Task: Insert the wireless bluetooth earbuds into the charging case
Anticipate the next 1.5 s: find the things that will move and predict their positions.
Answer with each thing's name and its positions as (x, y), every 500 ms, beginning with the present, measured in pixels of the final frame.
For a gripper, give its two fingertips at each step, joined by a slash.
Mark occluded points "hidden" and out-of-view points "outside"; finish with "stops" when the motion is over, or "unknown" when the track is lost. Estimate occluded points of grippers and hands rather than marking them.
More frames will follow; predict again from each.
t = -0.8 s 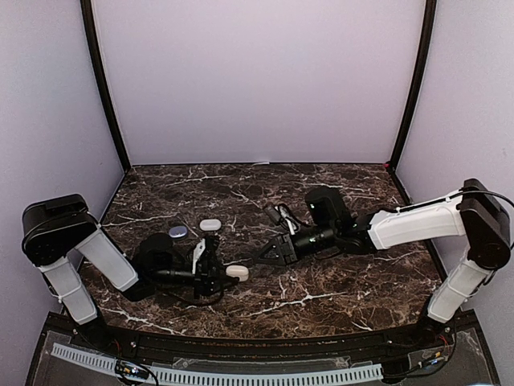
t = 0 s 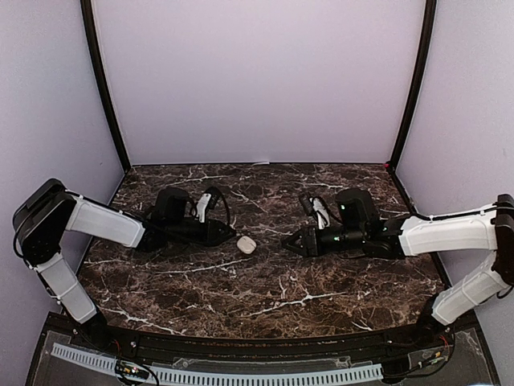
robot's left gripper: (228, 231)/(234, 233) (209, 226)/(220, 228) (141, 208)/(167, 203) (119, 205)/(148, 206)
robot's right gripper: (283, 244)/(290, 243) (295, 242)/(303, 240) (352, 188)/(382, 191) (373, 201)/(400, 198)

